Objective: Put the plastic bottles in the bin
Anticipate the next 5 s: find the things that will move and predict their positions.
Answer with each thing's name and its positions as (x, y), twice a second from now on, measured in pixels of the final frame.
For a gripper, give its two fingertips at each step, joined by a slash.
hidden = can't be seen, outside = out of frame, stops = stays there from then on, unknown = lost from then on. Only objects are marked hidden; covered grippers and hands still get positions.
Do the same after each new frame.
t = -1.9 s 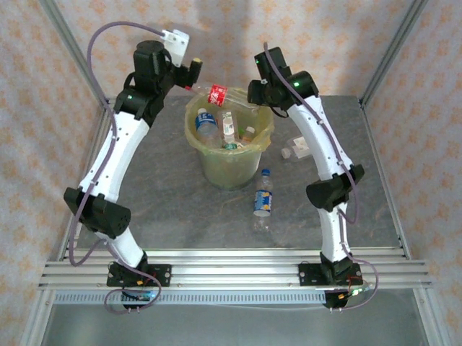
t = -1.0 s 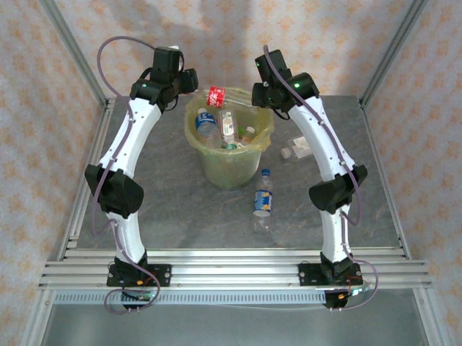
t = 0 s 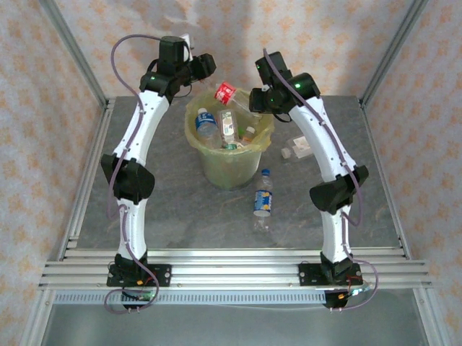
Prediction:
red-label cola bottle: (232, 98) (238, 99) (240, 107) stops
blue-cap Pepsi bottle: (263, 201) (263, 201) (263, 201) (263, 201) (263, 201) (263, 201) (263, 201) (268, 201) (287, 190) (280, 156) (265, 118)
left gripper: (201, 71)/(212, 64) (209, 65)/(220, 56) (218, 75)/(226, 68) (220, 75)/(230, 73) (213, 76)/(227, 77) (174, 87)/(193, 86) (155, 121)/(174, 120) (158, 120)/(177, 120) (162, 121)/(180, 121) (169, 122)/(186, 123) (176, 123)/(192, 125)
right gripper: (250, 106)/(254, 96) (251, 105)/(255, 94) (251, 105)/(255, 95) (268, 108)/(275, 99) (282, 121)/(293, 111) (278, 169)/(296, 157) (256, 192)/(277, 186) (258, 197)/(277, 199) (278, 185)/(296, 189) (271, 155)/(289, 158) (256, 122)/(275, 122)

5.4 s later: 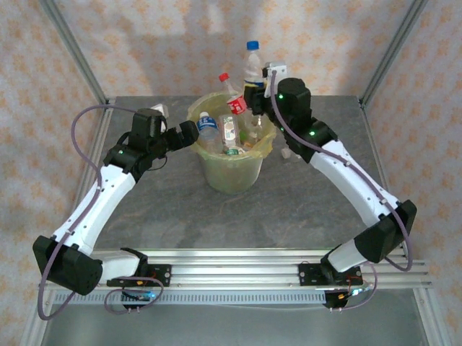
blue-cap Pepsi bottle: (253, 88) (245, 112) (244, 119) stops
right gripper: (245, 95)/(263, 94) (236, 117)/(255, 115) (236, 126)/(254, 122) (233, 126)/(256, 119) (227, 123)/(261, 112) (248, 127)/(278, 127) (269, 132)/(294, 142) (289, 136)/(310, 156) (289, 130)/(309, 152) (289, 126)/(309, 148) (292, 131)/(317, 150)

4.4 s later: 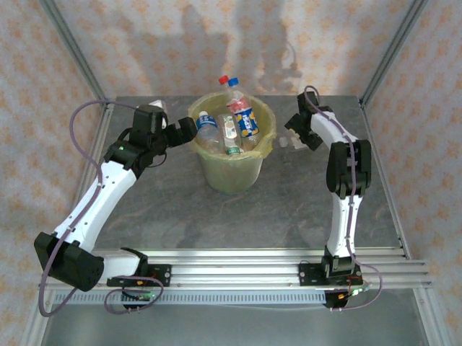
square white-label bottle: (300, 138) (305, 145) (310, 152) (313, 155) (314, 156) (312, 131) (270, 90) (253, 99) (235, 108) (222, 116) (222, 119)
right gripper: (288, 125)/(308, 148) (292, 130)/(315, 150) (295, 134)/(323, 151) (299, 141)/(324, 156) (302, 150)/(323, 162) (299, 128)/(321, 139) (254, 98)/(279, 92) (237, 108)/(262, 98) (221, 118)/(245, 105) (207, 125)/(231, 109) (205, 123)/(231, 106)

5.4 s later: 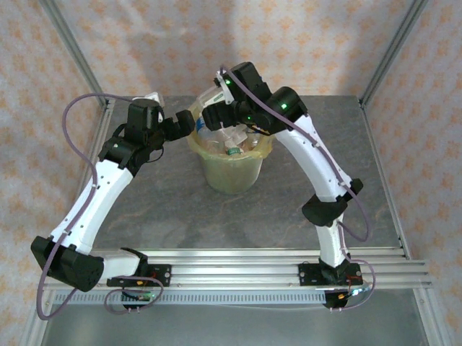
square white-label bottle: (222, 115) (230, 123) (234, 126) stops
left gripper: (178, 114)/(192, 116) (178, 113)/(192, 116) (178, 113)/(192, 115) (179, 114)/(193, 116) (179, 113)/(194, 116) (150, 125)/(173, 123) (118, 163)/(153, 151) (113, 182)/(150, 167) (118, 177)/(153, 166) (123, 172)/(157, 162) (128, 167)/(162, 159)
right gripper: (206, 118)/(228, 104) (210, 122)/(223, 112) (214, 118)/(223, 110) (215, 117)/(224, 111) (213, 117)/(223, 111) (246, 122)/(268, 114) (299, 146)/(337, 152) (321, 161)/(363, 175) (319, 158)/(356, 170) (314, 157)/(351, 167) (312, 159)/(348, 168)

